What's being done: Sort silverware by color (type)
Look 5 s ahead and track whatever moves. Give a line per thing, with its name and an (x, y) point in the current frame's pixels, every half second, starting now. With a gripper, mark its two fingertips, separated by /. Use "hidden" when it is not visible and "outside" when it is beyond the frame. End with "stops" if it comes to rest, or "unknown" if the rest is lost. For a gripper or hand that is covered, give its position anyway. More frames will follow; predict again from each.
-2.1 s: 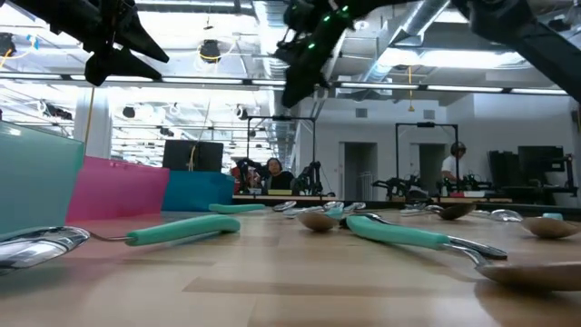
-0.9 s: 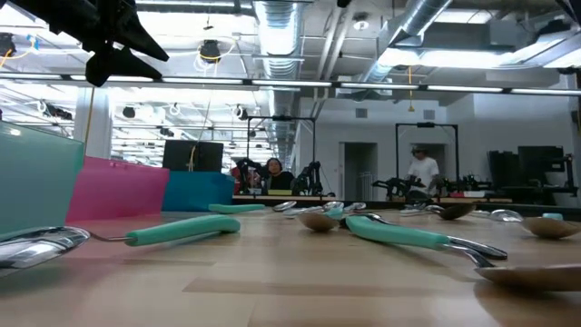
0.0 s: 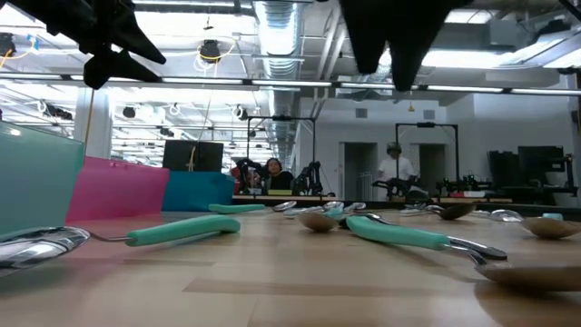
large spoon with mint green handle: (467, 251) (467, 251) (469, 250) (471, 250) (473, 249) (468, 229) (452, 180) (407, 136) (321, 114) (234, 92) hidden
all-metal spoon: (423, 234) (423, 234) (431, 233) (439, 231) (444, 230) stops
robot's left gripper: (158, 79)/(164, 62) (156, 81)/(164, 66) (152, 87)/(161, 71) (152, 87)/(160, 70) (153, 86)/(160, 70) stops
robot's right gripper: (374, 84)/(405, 93) (380, 141)/(415, 163) (394, 229)/(428, 238) (428, 261)/(467, 265) (464, 272)/(484, 273) (465, 261)/(477, 262) (433, 189)/(444, 192) (362, 148)/(369, 152) (303, 135)/(304, 137) (226, 111)/(228, 114) (157, 56)/(160, 60)

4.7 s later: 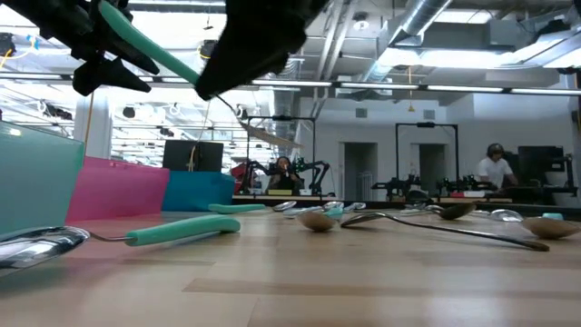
robot's right gripper: (199, 96)/(202, 98) (135, 28)/(139, 33) outside outside outside outside outside outside outside outside outside

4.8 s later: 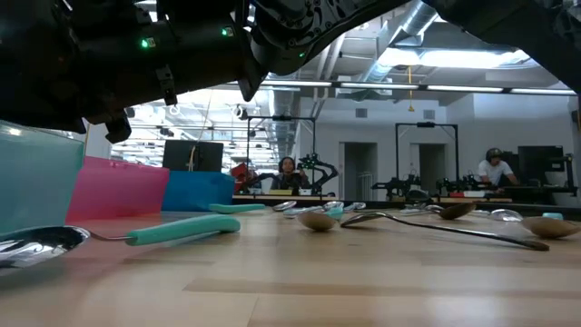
robot's right gripper: outside outside outside outside outside outside (2, 21)/(20, 35) (114, 48)/(123, 59) (281, 125)/(291, 131) (318, 137)/(331, 139) (278, 136)/(310, 144)

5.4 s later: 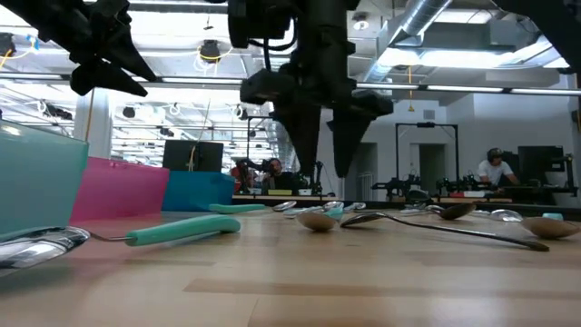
spoon with whitish handle: (311, 211) (311, 211) (311, 211) (311, 211) (314, 210) (320, 210) (320, 210) (316, 210) (312, 204) (303, 179) (297, 203)
robot's right gripper: (310, 175)/(342, 175) (296, 181)/(324, 181) (303, 192)/(327, 192) (306, 191)/(328, 194) (303, 195)/(326, 200) (304, 209)/(328, 214) (306, 209)/(319, 212) (312, 210)/(318, 211) (312, 206)/(318, 207) (294, 176)/(299, 178) (306, 167)/(314, 168)

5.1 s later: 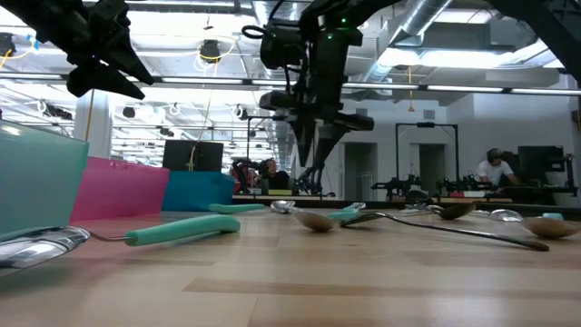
spoon with whitish handle: (296, 210) (296, 210) (296, 210) (294, 209) (293, 209) (274, 187) (251, 164) (230, 146) (208, 129) (202, 117) (207, 111)
robot's right gripper: (303, 167)/(317, 169) (280, 195)/(309, 198) (286, 219)/(314, 219) (294, 229)/(303, 229) (297, 223)/(303, 223) (282, 197)/(287, 197) (247, 167)/(252, 168) (205, 142)/(210, 145) (198, 131)/(202, 133) (194, 115)/(197, 117) (210, 120)/(213, 122)

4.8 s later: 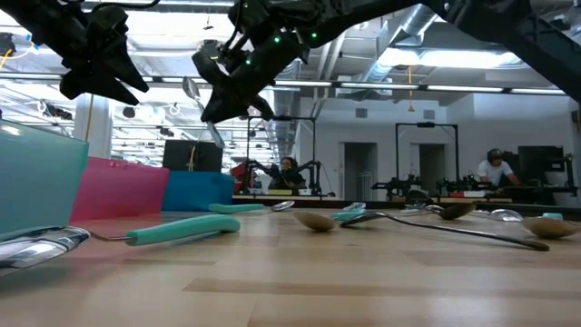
spoon with whitish handle: (203, 113) (212, 110) (213, 118) (200, 142) (189, 163) (188, 168) hidden hidden hidden hidden hidden
robot's right gripper: (204, 120)/(207, 121) (213, 117)/(216, 118) (207, 115)/(210, 117) (188, 152)/(192, 154) (192, 169)/(195, 171) (191, 182)/(194, 183) (191, 183)/(195, 185) (190, 184)/(196, 185) (191, 185)/(196, 186) (187, 184)/(199, 187) (190, 172)/(202, 175)

